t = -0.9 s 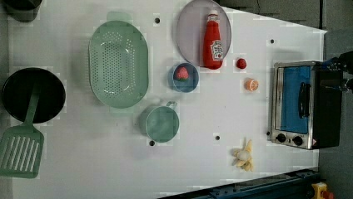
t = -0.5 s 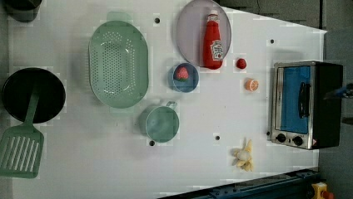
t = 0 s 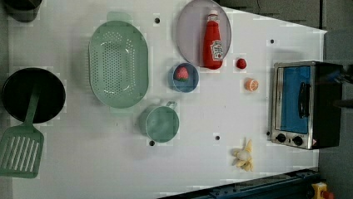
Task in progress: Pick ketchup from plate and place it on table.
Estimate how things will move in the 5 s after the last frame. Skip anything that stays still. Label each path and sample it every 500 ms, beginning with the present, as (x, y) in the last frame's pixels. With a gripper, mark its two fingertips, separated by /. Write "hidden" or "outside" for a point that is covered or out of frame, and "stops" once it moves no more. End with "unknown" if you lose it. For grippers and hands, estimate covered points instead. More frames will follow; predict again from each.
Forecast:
red ketchup bottle: (213, 42) (213, 42) (213, 42) (213, 42) (221, 41) (229, 41) (241, 40) (297, 47) (291, 80) (262, 93) (240, 94)
black robot gripper: (320, 82)/(334, 103) (275, 72)/(290, 87) (230, 62)/(246, 70) (208, 51)/(216, 56) (213, 51)/(221, 54) (219, 52)/(226, 53) (230, 52)/(237, 51) (283, 58)/(292, 59) (278, 89)/(287, 88) (251, 100)/(259, 99) (235, 100)/(244, 104)

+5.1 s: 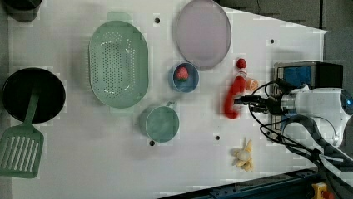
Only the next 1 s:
black robot gripper: (233, 101)/(243, 107) (260, 93)/(273, 105) (290, 84)/(305, 102)

